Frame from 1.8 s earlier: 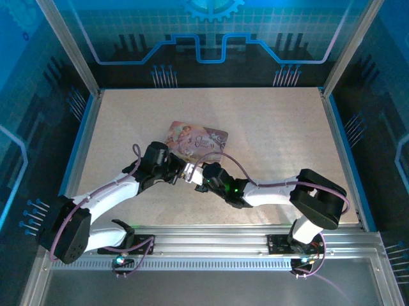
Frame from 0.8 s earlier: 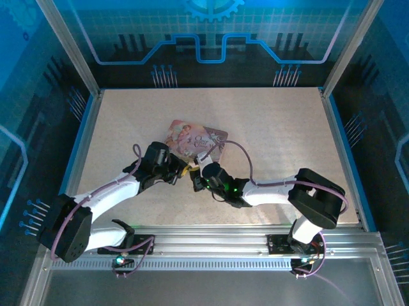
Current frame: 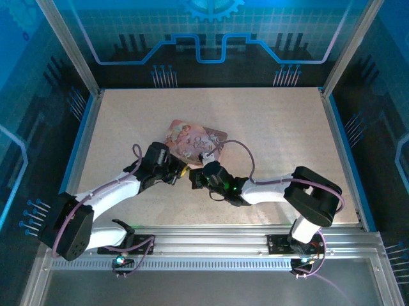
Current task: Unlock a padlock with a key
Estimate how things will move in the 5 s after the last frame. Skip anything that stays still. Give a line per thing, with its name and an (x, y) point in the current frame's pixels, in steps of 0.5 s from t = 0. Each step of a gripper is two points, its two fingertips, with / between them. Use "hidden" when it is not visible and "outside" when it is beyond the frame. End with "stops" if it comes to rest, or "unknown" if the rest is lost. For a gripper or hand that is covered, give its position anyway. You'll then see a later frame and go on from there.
pink illustrated tin box: (194, 145) (194, 148) (193, 149) (193, 150) (193, 151) (192, 151) (191, 151) stops
small blue padlock: (189, 168) (190, 171) (189, 173) (188, 175) (187, 177) (189, 176) (192, 175) stops
small silver key: (191, 171) (194, 175) (190, 177) (186, 179) (183, 181) (186, 180) (189, 179) stops
robot's left gripper: (185, 165)/(186, 164) (183, 169)/(187, 161) (178, 168)/(184, 159) (173, 164)/(182, 154) (151, 148)/(166, 138) (158, 149)/(169, 143) (160, 160)/(169, 155) (162, 167)/(169, 162) stops
robot's right gripper: (192, 169)/(192, 169) (196, 174)/(196, 174) (201, 180)/(201, 180) (201, 180)/(202, 180) (202, 176)/(208, 178) (201, 172)/(208, 174) (204, 167)/(212, 168) (204, 163)/(212, 162) (198, 173)/(207, 171) (194, 173)/(202, 171) (192, 172)/(199, 169)

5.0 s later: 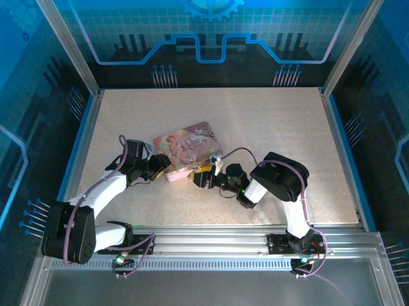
small blue padlock: (192, 175) (192, 175) (191, 175) (191, 175) (192, 176) (194, 176) (195, 175) (197, 174) (198, 173) (203, 170) (210, 168)
small silver key: (190, 179) (190, 179) (188, 178) (187, 179) (188, 180) (190, 180) (192, 180) (193, 179) (195, 178) (199, 175) (206, 172)
robot's left gripper: (162, 167)/(169, 162) (162, 167)/(169, 162) (162, 168)/(169, 162) (162, 168)/(169, 162) (162, 168)/(169, 162) (162, 168)/(169, 162) (163, 169)/(170, 163) (163, 170)/(171, 164) (164, 170)/(171, 164) (163, 172)/(171, 165) (153, 165)/(166, 157)
robot's right gripper: (192, 172)/(199, 169) (192, 172)/(197, 169) (194, 171)/(197, 170) (196, 171)/(197, 171) (197, 172)/(197, 172) (199, 172)/(199, 172) (202, 171)/(202, 171) (203, 170)/(203, 170) (204, 169)/(204, 169) (210, 166)/(210, 166) (217, 163)/(217, 163)

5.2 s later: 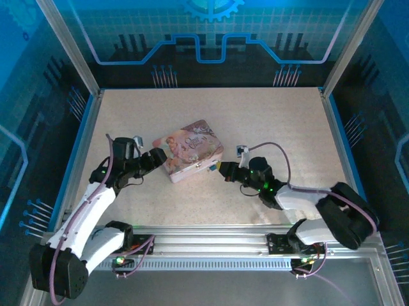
small blue padlock: (213, 167) (223, 173) (226, 181) (228, 189) (231, 196) stops
small silver key: (209, 171) (220, 180) (223, 188) (226, 196) (229, 203) stops
robot's left gripper: (149, 162)/(163, 154) (135, 160)/(155, 151) (131, 160)/(151, 151) (131, 160)/(151, 151) (131, 161)/(151, 152) (131, 161)/(151, 152) (125, 159)/(146, 149) (111, 148)/(133, 138) (113, 152)/(135, 145) (118, 150)/(140, 145) (122, 145)/(144, 141)
robot's right gripper: (219, 163)/(219, 163) (228, 168)/(228, 168) (238, 185)/(238, 185) (234, 190)/(234, 190) (231, 191)/(232, 191) (231, 188)/(236, 188) (243, 169)/(253, 168) (267, 148)/(288, 149) (272, 149)/(294, 150) (268, 143)/(289, 143) (266, 144)/(286, 143)

